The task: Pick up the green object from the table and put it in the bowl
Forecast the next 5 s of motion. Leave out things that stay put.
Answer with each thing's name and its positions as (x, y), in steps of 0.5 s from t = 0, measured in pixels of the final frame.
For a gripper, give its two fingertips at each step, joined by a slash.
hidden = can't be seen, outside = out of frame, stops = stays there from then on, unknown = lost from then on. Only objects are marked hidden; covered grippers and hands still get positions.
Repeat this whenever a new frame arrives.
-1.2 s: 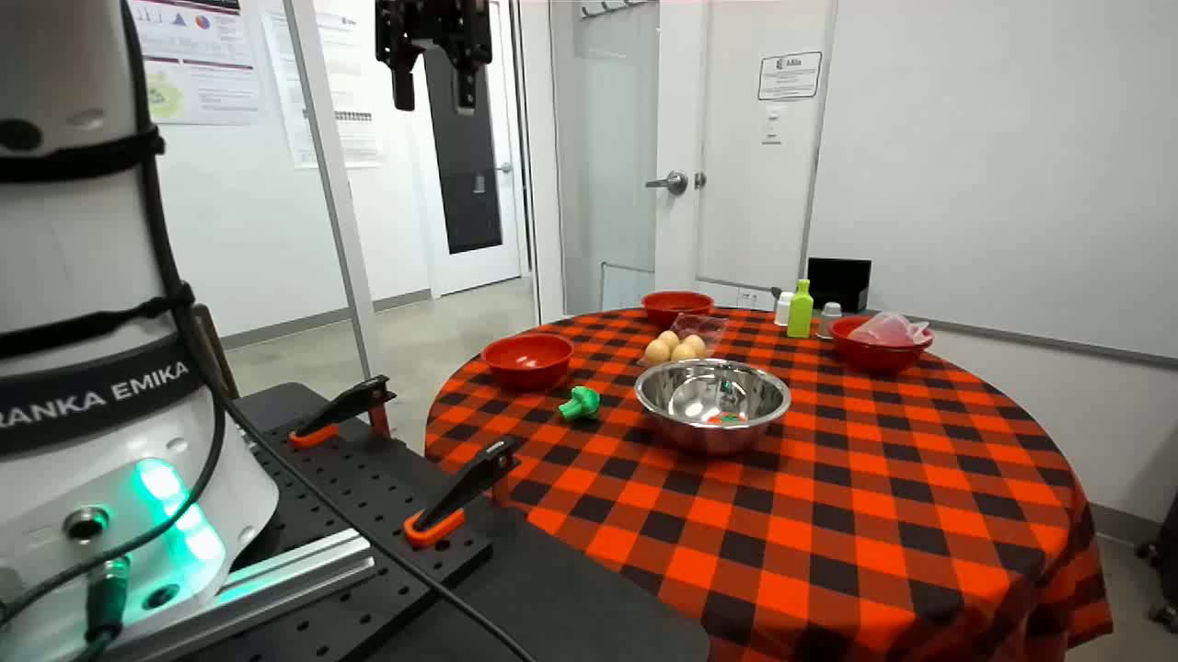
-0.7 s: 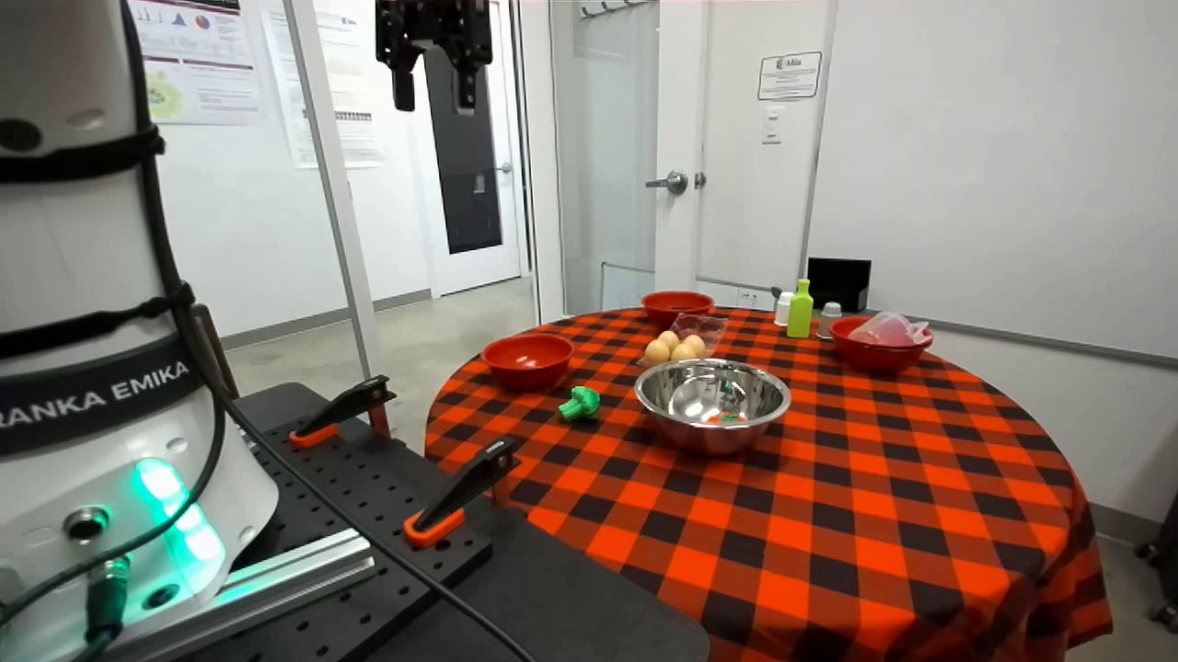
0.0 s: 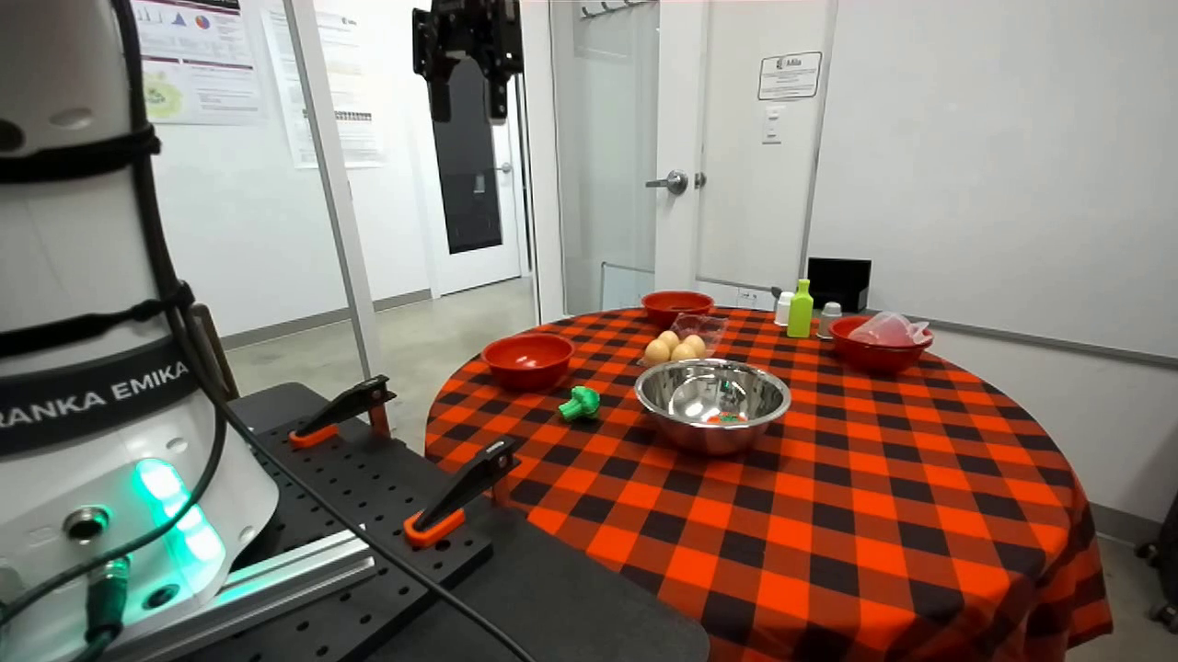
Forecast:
green toy broccoli: (580, 403) (580, 403) (580, 403) (580, 403) (580, 403) (580, 403) (582, 395) (586, 377) (618, 341) (656, 314) (675, 342)
gripper: (498, 126)/(447, 124) (531, 224)/(485, 213) (552, 306)/(508, 291) (560, 352)/(518, 336) (584, 380)/(539, 366) (608, 405)/(561, 393) (603, 422)/(571, 413) (602, 412)/(582, 406) (622, 358)/(605, 355) (676, 348)/(657, 345) (703, 383)/(684, 378)

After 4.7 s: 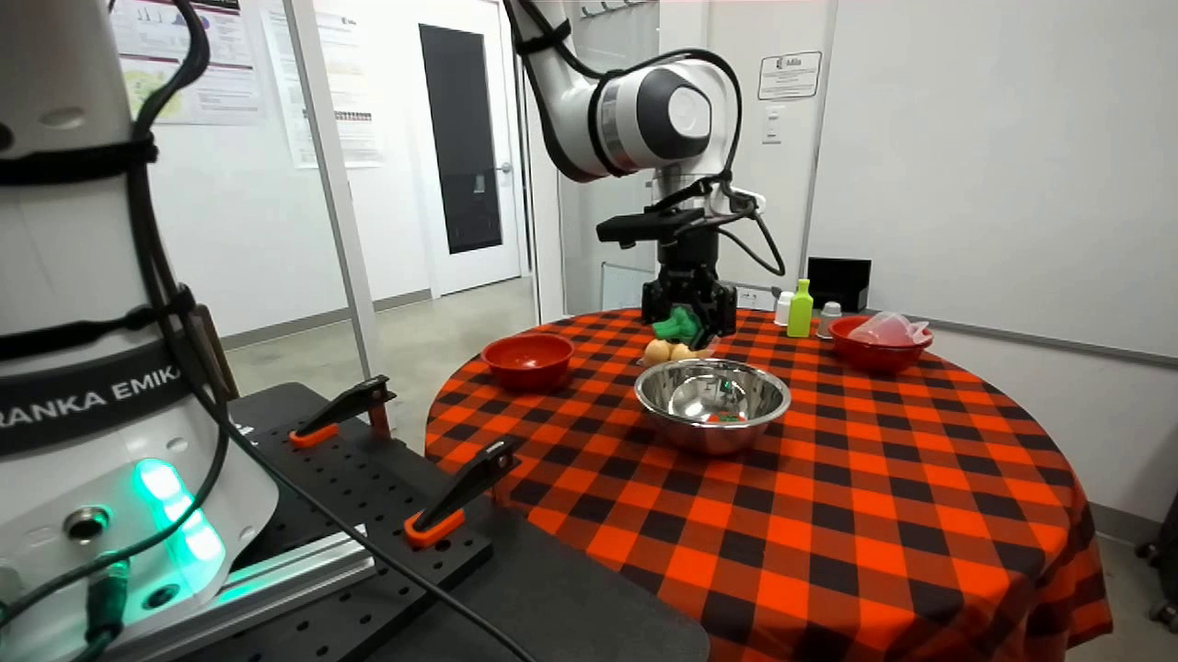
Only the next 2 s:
green toy broccoli: (675, 326) (674, 356) (667, 381) (683, 404) (687, 408)
gripper: (696, 362)/(677, 359) (696, 398)/(679, 392) (689, 409)/(664, 399) (706, 403)/(661, 387) (715, 382)/(670, 367)

